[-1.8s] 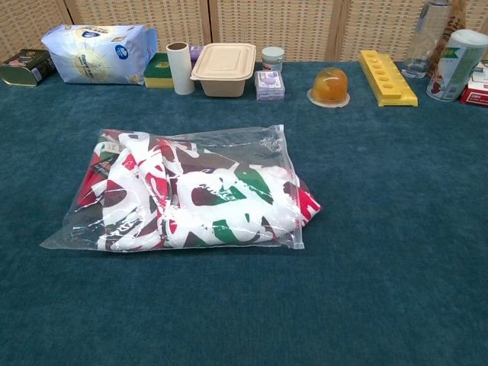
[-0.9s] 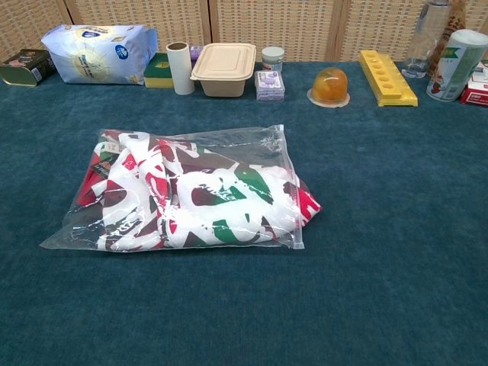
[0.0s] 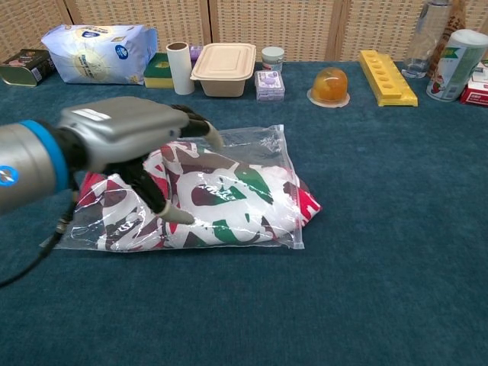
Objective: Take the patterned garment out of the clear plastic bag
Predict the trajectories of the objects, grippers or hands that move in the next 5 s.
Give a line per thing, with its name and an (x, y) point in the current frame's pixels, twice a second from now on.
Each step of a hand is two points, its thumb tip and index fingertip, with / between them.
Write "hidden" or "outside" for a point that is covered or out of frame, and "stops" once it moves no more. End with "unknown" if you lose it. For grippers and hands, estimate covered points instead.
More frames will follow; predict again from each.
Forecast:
clear plastic zip bag: (183, 191) (183, 191) (182, 193) (184, 200) (222, 134) (275, 90) (325, 114) (339, 126) (347, 133) (352, 136) (352, 137)
red, green and white patterned garment: (191, 194) (191, 194) (190, 194) (191, 198) (225, 131) (277, 86) (331, 113) (346, 128) (354, 135) (357, 136) (357, 137)
left robot hand: (192, 220)/(220, 147) (233, 232)/(255, 155) (241, 224)/(254, 167) (249, 204)/(254, 163) (265, 122)/(268, 80) (296, 77)/(304, 32) (343, 120)/(361, 66) (361, 139)/(380, 81) (370, 149)/(391, 87) (375, 152)/(395, 90) (375, 153)/(396, 91)
right robot hand: outside outside outside outside outside outside outside outside (473, 109)/(438, 20) (469, 95)/(429, 35) (468, 86)/(439, 56)

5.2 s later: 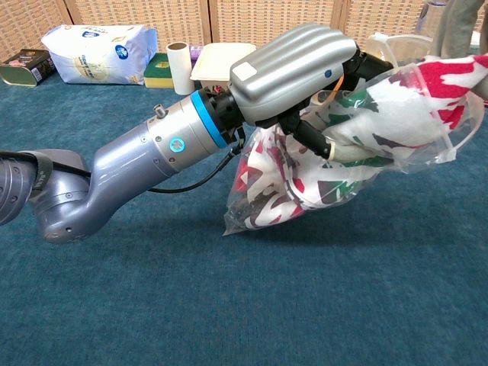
clear plastic zip bag: (352, 137) (350, 136) (342, 134) (336, 133) (335, 137) (344, 155) (347, 162) (349, 165) stops
red, green and white patterned garment: (357, 137) (355, 136) (345, 140) (345, 136) (347, 137) (352, 153) (355, 162) (356, 164) (358, 165) stops
left robot hand: (374, 153)/(395, 91) (371, 152)/(390, 90) (358, 159)/(377, 85) (352, 159)/(372, 84) (338, 157)/(380, 52) (308, 132)/(339, 36) (207, 142)/(245, 73) (216, 127)/(242, 94) (242, 142)/(263, 115) (251, 139)/(265, 124) (250, 139)/(258, 127)
right robot hand: (468, 84)/(449, 65) (461, 81)/(444, 63) (454, 86)/(440, 68) (467, 72)/(455, 53) (463, 81)/(451, 63) (464, 91)/(451, 77) (473, 101)/(460, 86) (474, 102)/(461, 91) (478, 107)/(466, 95) (482, 108)/(469, 96) (482, 109)/(469, 98)

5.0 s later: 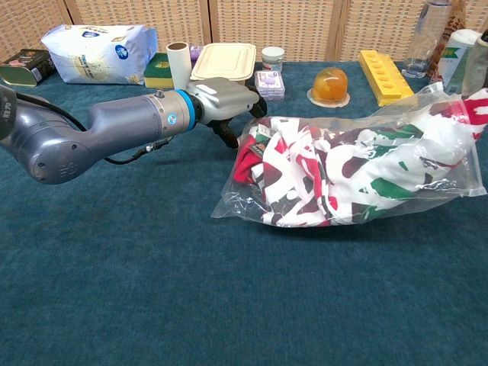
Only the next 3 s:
clear plastic zip bag: (353, 164) (353, 165) (336, 161) (294, 165) (242, 171) (175, 167) (153, 178)
red, green and white patterned garment: (361, 164) (362, 165) (355, 163) (350, 162) (357, 160) (371, 161) (376, 171)
left robot hand: (250, 139)/(258, 127) (253, 131)/(257, 122) (226, 128)/(229, 122) (185, 123)/(186, 118) (133, 116)/(133, 112) (74, 108)/(74, 103) (48, 124)/(61, 79)
right robot hand: (482, 109)/(469, 98) (485, 111)/(473, 100) (486, 111)/(475, 101) (486, 111)/(479, 99) outside outside outside

